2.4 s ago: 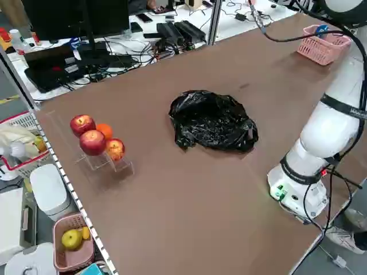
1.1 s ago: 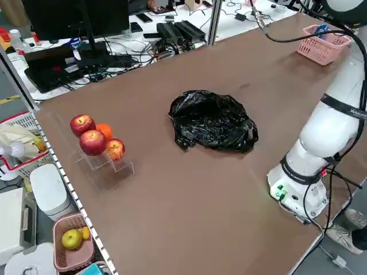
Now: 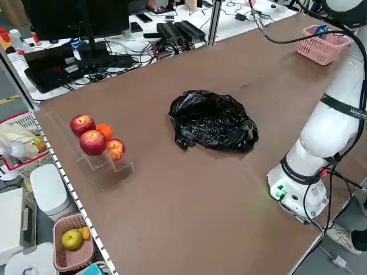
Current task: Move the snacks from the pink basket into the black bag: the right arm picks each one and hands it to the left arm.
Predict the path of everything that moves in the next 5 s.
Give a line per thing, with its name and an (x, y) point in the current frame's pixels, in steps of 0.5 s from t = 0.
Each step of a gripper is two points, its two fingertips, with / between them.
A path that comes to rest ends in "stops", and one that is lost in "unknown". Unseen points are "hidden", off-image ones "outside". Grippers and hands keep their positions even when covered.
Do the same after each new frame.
right gripper: (319, 20)/(332, 22) (319, 22)/(332, 24) (318, 24)/(331, 26) (318, 25)/(331, 28) (318, 27)/(330, 29) (318, 28)/(330, 30) (318, 28)/(330, 31) (318, 28)/(329, 31) (318, 29)/(329, 31) stops

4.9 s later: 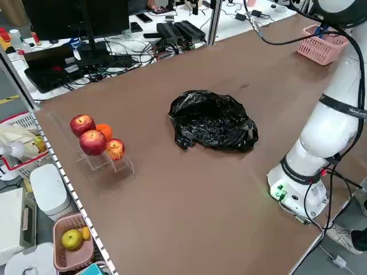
blue cookie box: (322, 33) (322, 32) (323, 32) (323, 31) (323, 29) (324, 26) (325, 22) (320, 20) (310, 20) (297, 22) (283, 25)
left gripper: (196, 15)/(186, 7) (195, 15)/(186, 7) (195, 14)/(186, 7) (195, 14)/(186, 7) (197, 13)/(188, 7) (199, 14)/(190, 8) (202, 16)/(194, 9) (209, 17)/(202, 10) (218, 17)/(211, 10) (230, 17)/(221, 10) (242, 16)/(231, 9)
right gripper: (319, 29)/(326, 31) (320, 28)/(326, 30) (320, 27)/(327, 29) (320, 26)/(327, 29) (320, 24)/(327, 26) (322, 20)/(329, 22) (323, 16)/(330, 18) (319, 13)/(326, 15) (310, 13)/(317, 15) (299, 14)/(305, 17) (288, 15)/(292, 19)

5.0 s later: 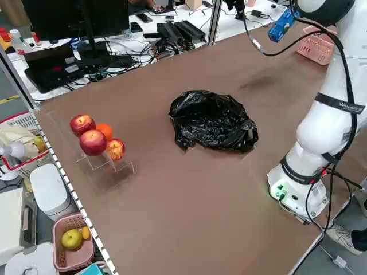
blue cookie box: (283, 25) (276, 25) (268, 25) (268, 25) (268, 25) (267, 25) (264, 27) (254, 32) (237, 43) (228, 62) (223, 86)
left gripper: (242, 16)/(231, 9) (255, 18)/(243, 11) (269, 19)/(256, 14) (273, 21)/(261, 15) (274, 22)/(264, 16) (273, 22)/(266, 17) (269, 25)/(262, 20) (259, 33)/(253, 27) (240, 46)/(235, 40) (230, 66)/(225, 60) (225, 90)/(221, 84)
right gripper: (288, 15)/(292, 19) (282, 15)/(287, 19) (277, 14)/(281, 19) (276, 14)/(281, 19) (276, 14)/(280, 19) (276, 14)/(280, 19) (276, 11)/(281, 23) (276, 8)/(281, 25) (277, 9)/(281, 22) (286, 11)/(291, 20) (300, 13)/(307, 19)

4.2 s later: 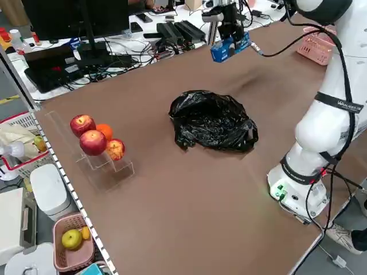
blue cookie box: (231, 47) (226, 71) (221, 95) (217, 103) (216, 107) (217, 112) (217, 116) stops
left gripper: (233, 52)/(228, 45) (228, 76)/(224, 69) (223, 100)/(219, 93) (221, 107)/(216, 101) (220, 107)/(214, 100) (222, 102)/(213, 95) (224, 91)/(213, 83) (223, 61)/(213, 54) (221, 46)/(219, 38) (220, 30)/(225, 22) (218, 21)/(228, 14)
right gripper: (277, 9)/(282, 21) (291, 12)/(297, 20) (306, 14)/(313, 19) (312, 13)/(321, 18) (315, 13)/(325, 17) (315, 13)/(326, 17) (315, 13)/(327, 18) (318, 18)/(329, 22) (320, 26)/(329, 27) (322, 33)/(329, 32) (321, 37)/(328, 36)

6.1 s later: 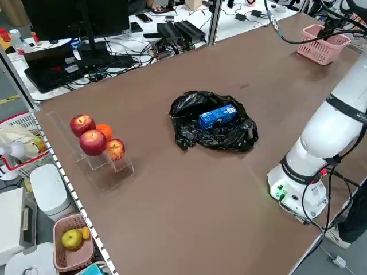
right gripper: (318, 40)/(325, 42) (317, 40)/(325, 43) (317, 41)/(325, 44) (317, 41)/(324, 44) (318, 41)/(323, 44) (318, 41)/(322, 43) (318, 41)/(322, 43) (318, 41)/(321, 42) (318, 37)/(321, 38) (319, 32)/(322, 33) (320, 26)/(323, 27)

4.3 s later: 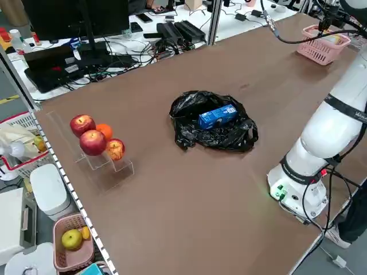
yellow and red snack packet: (328, 37) hidden hidden hidden hidden hidden hidden (294, 24) (287, 26) (280, 30) (274, 34)
left gripper: (210, 12)/(227, 7) (215, 16)/(231, 11) (220, 20)/(235, 15) (225, 24)/(240, 19) (235, 20)/(249, 15) (244, 16)/(258, 12) (250, 17)/(261, 9) (253, 22)/(260, 7) (255, 22)/(260, 14) (263, 26)/(267, 17) (270, 29)/(274, 19)
right gripper: (318, 34)/(321, 36) (320, 28)/(323, 29) (321, 22)/(324, 23) (323, 16)/(326, 17) (316, 16)/(319, 17) (309, 16)/(312, 17) (301, 17)/(304, 18) (292, 19)/(295, 21) (286, 20)/(289, 22) (283, 23)/(286, 24) (281, 25)/(284, 26)

